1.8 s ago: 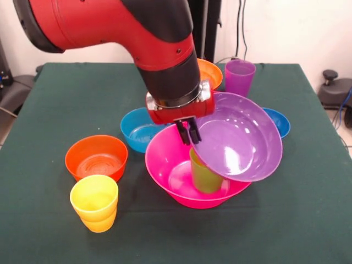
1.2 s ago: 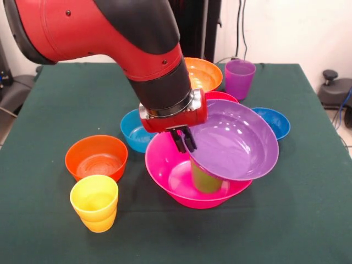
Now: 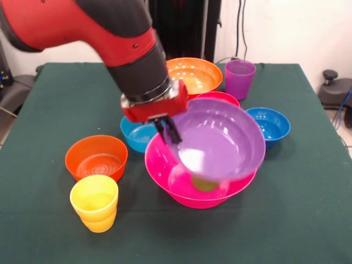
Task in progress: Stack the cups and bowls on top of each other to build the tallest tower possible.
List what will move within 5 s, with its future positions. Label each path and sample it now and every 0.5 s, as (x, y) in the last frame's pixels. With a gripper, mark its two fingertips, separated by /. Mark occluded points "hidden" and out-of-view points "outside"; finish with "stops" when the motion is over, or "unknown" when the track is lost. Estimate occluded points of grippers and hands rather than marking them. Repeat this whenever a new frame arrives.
purple bowl: (216, 140) (229, 104) (225, 101) (224, 102) (222, 105) (230, 110) (230, 121) (223, 137) (217, 148) (220, 144) (218, 137)
gripper: (176, 144)/(176, 144) (191, 114)/(191, 114) (190, 107)/(190, 107) (188, 108)/(188, 108) (186, 111)/(186, 111) (193, 116)/(193, 116) (192, 124)/(192, 124) (183, 142)/(183, 142) (178, 153)/(178, 153) (181, 149)/(181, 149) (180, 141)/(180, 141)

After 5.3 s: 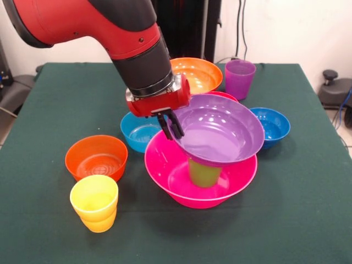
purple bowl: (217, 130) (217, 131) (220, 133) (220, 133) (213, 134) (208, 136) (208, 138) (211, 139) (213, 140) stops
gripper: (178, 138)/(178, 138) (179, 138)/(179, 138) (182, 141)/(182, 141) (182, 141)/(182, 141) (173, 143)/(173, 143) (171, 145)/(171, 145) (170, 146)/(170, 146) (173, 146)/(173, 146) (177, 144)/(177, 144) stops

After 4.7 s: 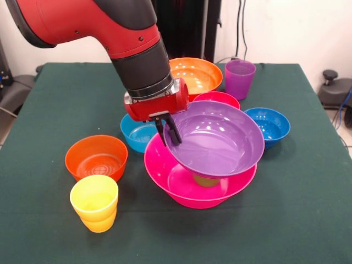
gripper: (176, 145)/(176, 145) (176, 145)/(176, 145) (181, 146)/(160, 150) (178, 147)/(156, 151) (168, 126)/(145, 129) (157, 109)/(134, 112) (147, 124)/(124, 127) (137, 147)/(114, 149) (143, 174)/(118, 176) (143, 197)/(118, 198) (120, 212)/(95, 211)

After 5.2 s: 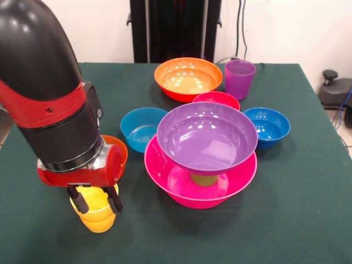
gripper: (117, 212)/(92, 211) (133, 197)/(109, 198) (145, 185)/(122, 187) (137, 187)/(114, 189) (133, 187)/(109, 188) (134, 192)/(111, 193) (134, 193)/(111, 194) (133, 195)/(110, 195) (134, 203)/(111, 203) (131, 205)/(121, 206) (118, 214)/(118, 214)

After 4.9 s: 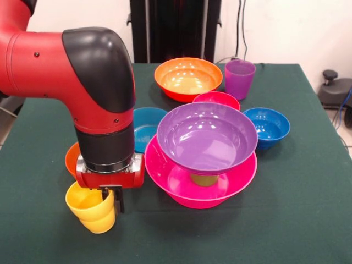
purple bowl: (207, 139) (207, 139) (207, 139) (207, 139) (207, 139) (207, 139) (207, 139) (207, 139) (207, 139) (204, 138) (191, 135)
yellow cup: (92, 206) (92, 197) (82, 155) (67, 116) (102, 80) (144, 65) (172, 67) (190, 69) (193, 72) (186, 82) (188, 89)
green cup: (206, 160) (206, 160) (206, 160) (206, 160) (206, 160) (206, 160) (206, 160) (206, 160) (206, 160) (205, 159) (199, 159)
gripper: (118, 212)/(118, 212) (119, 209)/(119, 209) (111, 168)/(111, 168) (96, 130)/(96, 130) (127, 92)/(127, 92) (165, 77)/(165, 77) (188, 79)/(188, 79) (211, 82)/(211, 82) (212, 83)/(212, 83) (203, 95)/(203, 95) (204, 104)/(204, 104)

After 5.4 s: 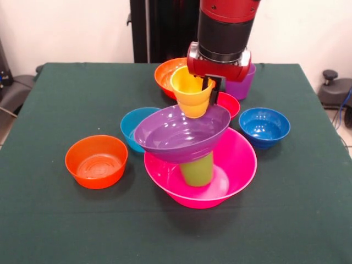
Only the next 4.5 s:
purple bowl: (183, 133) (179, 136) (177, 141) (177, 142) (180, 137) (183, 134) (179, 136) (176, 139) (183, 140) (188, 142)
yellow cup: (192, 91) (191, 89) (185, 89) (187, 96) (202, 101) (207, 105) (204, 107) (205, 110) (219, 117) (222, 119)
green cup: (194, 160) (193, 162) (191, 166) (192, 166) (193, 164) (192, 163) (189, 165) (187, 168) (191, 168) (193, 169)
gripper: (209, 104)/(209, 104) (209, 101)/(209, 101) (204, 102)/(204, 102) (203, 110)/(203, 110) (221, 113)/(221, 113) (225, 119)/(225, 119) (222, 121)/(222, 121) (224, 126)/(224, 126) (238, 133)/(238, 133) (239, 135)/(239, 135)

